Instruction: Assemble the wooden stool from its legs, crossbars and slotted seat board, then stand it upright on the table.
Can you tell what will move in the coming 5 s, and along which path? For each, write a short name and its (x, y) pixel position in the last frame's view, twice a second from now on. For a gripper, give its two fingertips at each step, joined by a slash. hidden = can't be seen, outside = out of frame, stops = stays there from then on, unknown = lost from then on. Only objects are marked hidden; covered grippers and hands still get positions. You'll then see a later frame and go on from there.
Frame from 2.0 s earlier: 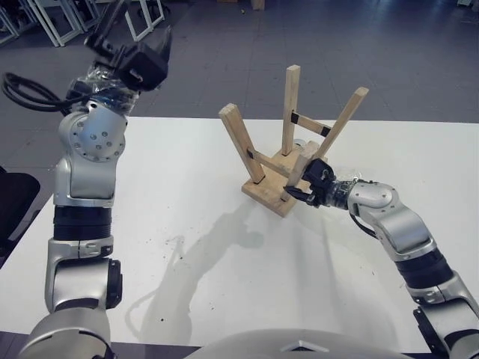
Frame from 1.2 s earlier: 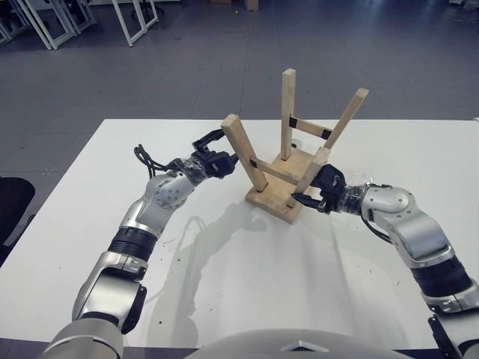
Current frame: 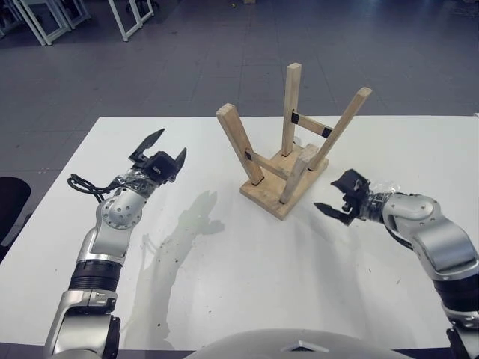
wooden stool: (287, 153) (281, 160) (272, 158) (272, 161) (270, 175) (268, 190) (264, 200) (254, 195) (253, 196) (254, 200) (266, 198)
left gripper: (165, 128)/(186, 147) (123, 8)/(163, 37) (160, 56)/(182, 78) (196, 121)/(202, 141) (206, 120)/(210, 135) (215, 119)/(218, 128) (209, 112)/(212, 118) (145, 81)/(146, 91) (181, 195)/(189, 212) (204, 246)/(211, 270) (205, 229)/(213, 252)
right gripper: (314, 203)/(330, 183) (247, 167)/(266, 137) (278, 136)/(298, 99) (319, 156)/(327, 129) (318, 152)/(324, 131) (317, 149)/(321, 134) (317, 150)/(319, 142) (321, 172)/(323, 171) (328, 205)/(337, 191) (318, 222)/(324, 199) (309, 230)/(319, 205)

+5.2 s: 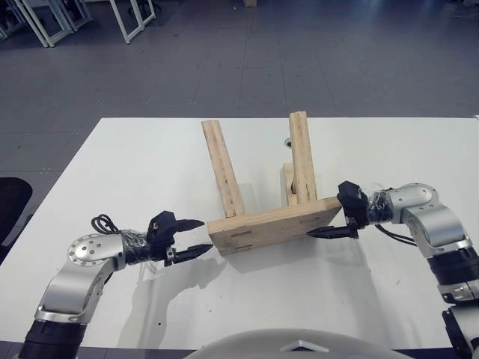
wooden stool: (270, 197) (274, 197) (280, 194) (289, 199) (292, 189) (291, 145) (277, 121) (274, 120) (271, 120) (266, 120) (263, 122)
left gripper: (205, 223)/(213, 245) (218, 217)/(225, 239) (228, 214)/(237, 233) (228, 215)/(231, 229) (222, 193)/(221, 204) (230, 127)/(229, 143) (217, 103)/(220, 122) (219, 87)/(219, 110) (214, 36)/(195, 46) (201, 4)/(171, 4) (182, 14)/(154, 13)
right gripper: (306, 233)/(317, 208) (307, 236)/(316, 214) (311, 233)/(320, 213) (326, 236)/(333, 218) (337, 185)/(340, 190) (336, 114)/(338, 137) (336, 112)/(341, 135) (346, 112)/(350, 135) (324, 68)/(341, 79) (311, 47)/(340, 48) (326, 76)/(358, 74)

